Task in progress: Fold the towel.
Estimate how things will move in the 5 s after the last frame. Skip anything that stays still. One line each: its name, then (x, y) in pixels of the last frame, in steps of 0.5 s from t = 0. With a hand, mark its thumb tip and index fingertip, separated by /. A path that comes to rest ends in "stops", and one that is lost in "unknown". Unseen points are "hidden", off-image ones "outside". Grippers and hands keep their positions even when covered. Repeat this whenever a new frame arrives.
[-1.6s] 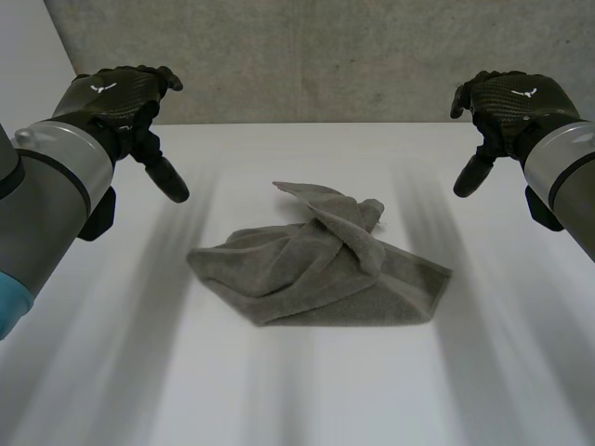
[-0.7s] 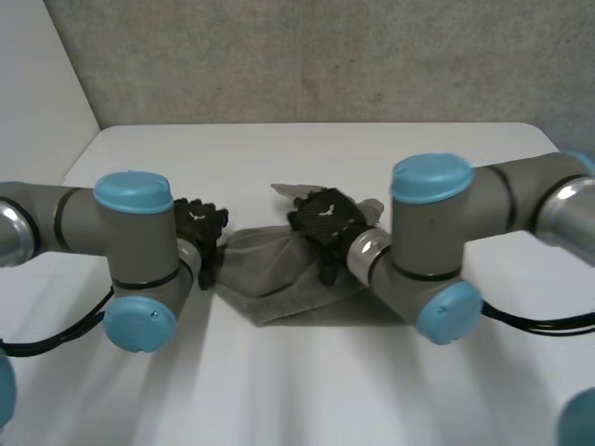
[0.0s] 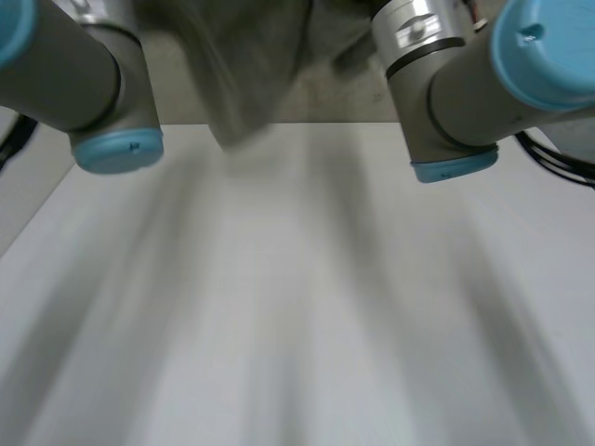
gray towel: (256, 45) (289, 159) (315, 248) (315, 239) (296, 181) (277, 159) (293, 261) (297, 276) (256, 154) (245, 143) (273, 260)
left robot hand: (155, 7)/(153, 0) (178, 160)/(183, 136) (196, 279)/(206, 242) (194, 264)/(203, 225) (179, 179)/(182, 138) (165, 151)/(167, 111) (174, 282)/(186, 249) (172, 288)/(184, 254) (139, 122)/(142, 103) (140, 120)/(142, 102) (178, 305)/(190, 271)
right robot hand: (344, 20)/(325, 0) (364, 148)/(341, 116) (380, 244)/(355, 204) (380, 212)/(360, 180) (394, 153)/(375, 122) (420, 161)/(387, 115) (414, 253)/(373, 195) (393, 268)/(369, 231) outside outside (416, 287)/(387, 263)

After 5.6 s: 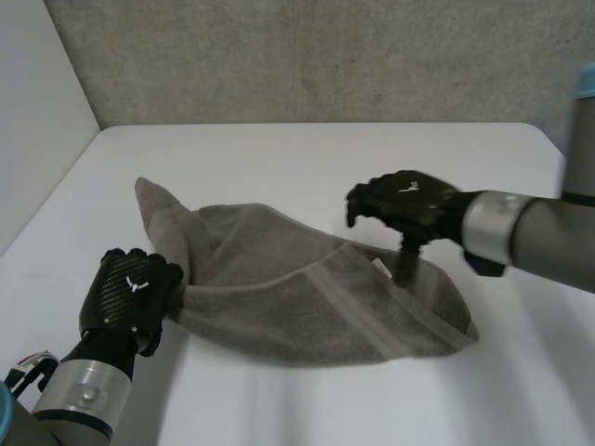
gray towel: (297, 285) (297, 285) (297, 282) (244, 79) (273, 174) (292, 233) (296, 239) (297, 242) (296, 238) (301, 238) (314, 250)
left robot hand: (167, 312)/(179, 281) (167, 312)/(179, 281) (163, 299)/(175, 266) (130, 0)/(130, 0) (171, 177)/(179, 159) (196, 284)/(208, 255) (195, 287)/(208, 256) (193, 287)/(206, 256) (191, 284)/(204, 253) (186, 289)/(201, 249) (184, 308)/(205, 243)
right robot hand: (403, 282)/(351, 223) (297, 327)/(257, 280) (276, 303)/(247, 273) (372, 0)/(351, 0) (365, 179)/(342, 167) (377, 295)/(354, 268) (418, 313)/(394, 270) (418, 316)/(401, 274) (423, 287)/(413, 262) (459, 253)/(449, 236) (481, 257)/(473, 241)

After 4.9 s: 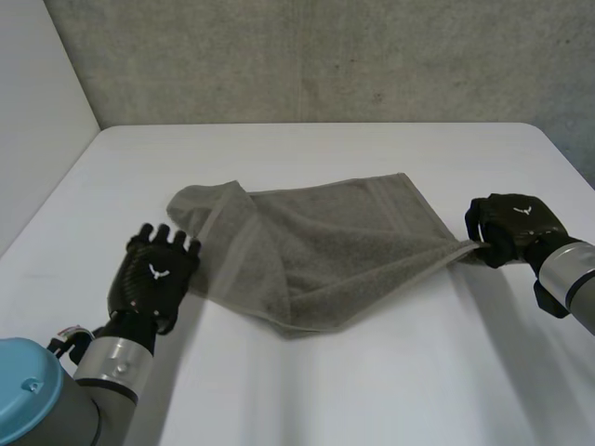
gray towel: (313, 250) (314, 251) (314, 251) (321, 238) (329, 226) (315, 135) (289, 65) (299, 157) (304, 226) stops
left robot hand: (178, 304)/(196, 244) (208, 325)/(239, 236) (250, 316)/(277, 249) (221, 263)/(240, 209) (192, 210)/(204, 170) (86, 60)/(92, 16) outside (172, 207)/(178, 153) (176, 269)/(188, 237) (161, 281)/(173, 248) (139, 269)/(150, 240)
right robot hand: (482, 255)/(474, 239) (477, 267)/(468, 251) (477, 269)/(469, 253) (490, 238)/(481, 222) (503, 208)/(494, 191) (575, 58)/(561, 7) outside (436, 204)/(413, 170) (451, 285)/(426, 254) (456, 287)/(433, 254) (470, 281)/(446, 249)

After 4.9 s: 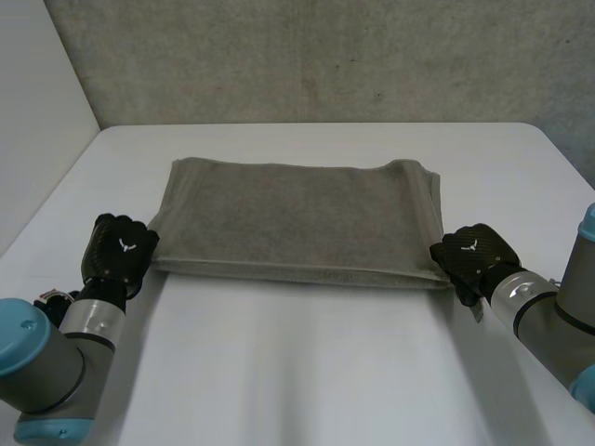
gray towel: (300, 224) (320, 236) (323, 242) (323, 246) (323, 250) (323, 250) (389, 254) (357, 257) (321, 261) (326, 261) (293, 257)
left robot hand: (145, 272)/(155, 244) (114, 256)/(128, 221) (118, 243)/(133, 192) (131, 231)/(147, 162) (143, 219)/(160, 132) (152, 279)/(161, 185) (153, 283)/(160, 189) (154, 285)/(161, 190) (155, 287)/(163, 193) (160, 274)/(167, 177) (168, 220)/(171, 114)
right robot hand: (458, 289)/(437, 257) (518, 250)/(484, 216) (515, 233)/(480, 191) (496, 221)/(462, 170) (478, 209)/(444, 149) (496, 291)/(481, 258) (593, 230)/(584, 200) (429, 202)/(402, 160) (355, 259)/(318, 209) (389, 289)/(363, 255) (248, 293)/(223, 269)

